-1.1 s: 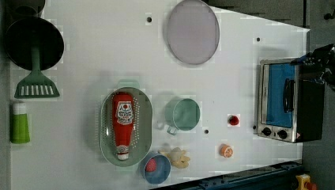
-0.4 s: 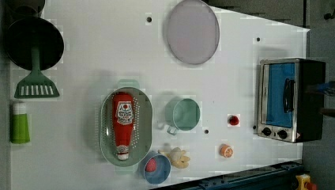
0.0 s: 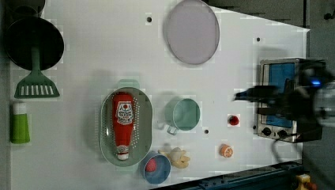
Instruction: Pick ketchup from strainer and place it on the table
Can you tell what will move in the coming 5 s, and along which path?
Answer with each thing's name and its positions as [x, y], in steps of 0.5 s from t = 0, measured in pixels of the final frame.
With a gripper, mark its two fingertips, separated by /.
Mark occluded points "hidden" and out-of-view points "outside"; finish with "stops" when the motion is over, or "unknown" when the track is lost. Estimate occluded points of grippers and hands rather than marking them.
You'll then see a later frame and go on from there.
red plush ketchup bottle: [123, 124] [123, 124] [123, 124] [123, 124] [125, 121] [124, 123] [130, 133] [154, 133] [200, 108] [253, 81] [271, 83]
black robot gripper: [234, 97]/[257, 111] [168, 116]/[188, 124] [124, 129]/[136, 140] [121, 126]/[129, 132] [116, 119]/[126, 121] [115, 121]/[122, 124] [120, 127]/[128, 130] [142, 128]/[151, 131] [189, 103]/[199, 104] [243, 75]/[252, 77] [263, 76]/[272, 79]

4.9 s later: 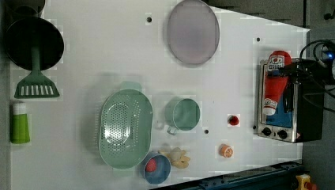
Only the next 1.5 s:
red plush ketchup bottle: [276, 81] [254, 92] [224, 98] [215, 103]
black robot gripper: [269, 73]/[277, 76] [246, 85]/[255, 89] [217, 92]/[226, 96] [214, 94]/[227, 99]

